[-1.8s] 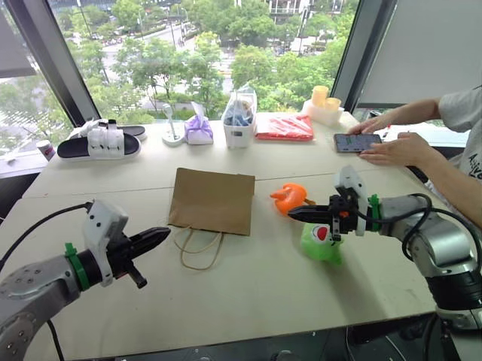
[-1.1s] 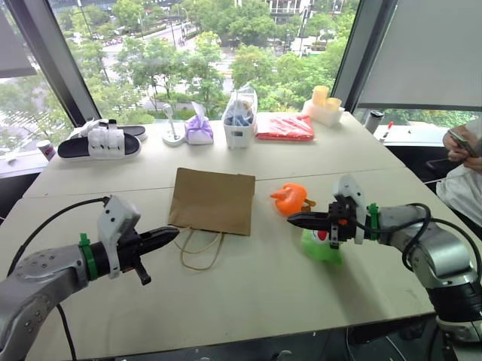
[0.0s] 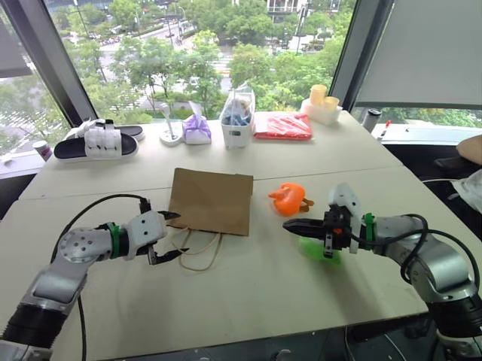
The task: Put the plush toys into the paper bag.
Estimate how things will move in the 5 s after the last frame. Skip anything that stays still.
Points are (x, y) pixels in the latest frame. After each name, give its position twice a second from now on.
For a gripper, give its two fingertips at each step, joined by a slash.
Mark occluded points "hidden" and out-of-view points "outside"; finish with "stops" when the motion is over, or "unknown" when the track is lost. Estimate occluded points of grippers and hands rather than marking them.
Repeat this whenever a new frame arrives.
brown paper bag: (212, 202) (214, 204) (217, 205) (215, 202) (217, 204) (225, 211) stops
green plush toy: (321, 241) (321, 241) (321, 241) (321, 241) (321, 241) (321, 241) (321, 241) (322, 241) (267, 222) (231, 220) (224, 215)
left gripper: (189, 248)/(181, 216) (203, 228)/(197, 208) (217, 207)/(213, 200) (218, 162)/(215, 160) (219, 152)/(217, 150) (230, 189)/(227, 187) (231, 193)/(229, 191) (230, 190)/(227, 188) (229, 176)/(227, 174) (239, 180)/(237, 178) (237, 171)/(235, 169)
right gripper: (282, 226)/(285, 223) (260, 225)/(262, 222) (237, 223)/(239, 221) (227, 225)/(229, 223) (230, 224)/(232, 222) (246, 217)/(248, 214) (301, 245)/(318, 220) (312, 238)/(318, 229) (259, 220)/(264, 211) (221, 216)/(227, 209) (210, 218)/(223, 198)

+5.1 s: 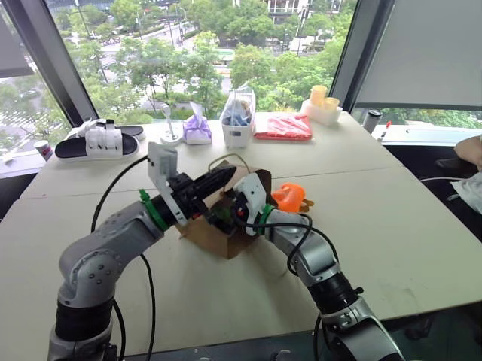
brown paper bag: (226, 211) (227, 214) (227, 214) (228, 213) (225, 214) (224, 214) (219, 214) (218, 214) (218, 214) (225, 204) (240, 201)
green plush toy: (224, 214) (225, 222) (226, 220) (226, 218) (224, 219) (223, 220) (217, 221) (215, 221) (215, 221) (226, 211) (241, 204)
orange plush toy: (291, 199) (291, 199) (294, 199) (298, 200) (296, 205) (254, 210) (233, 214) (229, 214) (229, 214) (233, 197) (244, 189)
left gripper: (236, 168)/(234, 167) (227, 180)/(225, 178) (226, 180)/(224, 178) (225, 180)/(222, 178) (227, 175)/(225, 173) (230, 173)/(228, 171) (230, 177)/(228, 175) (230, 179)/(227, 177) (230, 179)/(227, 178) (232, 168)/(229, 166) (224, 162)/(222, 161)
right gripper: (209, 218)/(224, 196) (252, 190)/(273, 167) (268, 196)/(285, 178) (284, 202)/(296, 190) (281, 199)/(287, 192) (237, 203)/(243, 198) (221, 208)/(229, 201) (252, 210)/(269, 191) (261, 241)/(275, 222) (270, 203)/(275, 195) (274, 173)/(276, 171)

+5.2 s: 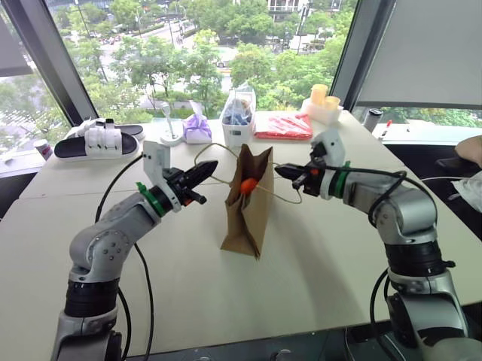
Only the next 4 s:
brown paper bag: (248, 202) (248, 202) (248, 202) (248, 202) (249, 200) (254, 194) (259, 189) (261, 201) (255, 213)
left gripper: (218, 162)/(216, 161) (240, 183)/(217, 172) (241, 200)/(220, 188) (244, 218)/(222, 203) (252, 221)/(231, 206) (248, 209)/(235, 200) (245, 197)/(240, 194) (233, 207)/(228, 195) (219, 221)/(212, 197)
right gripper: (274, 169)/(276, 167) (276, 170)/(296, 154) (274, 175)/(289, 164) (274, 190)/(281, 184) (270, 202)/(272, 200) (288, 200)/(291, 198) (307, 198)/(310, 196) (321, 206)/(324, 204) (322, 217)/(325, 214)

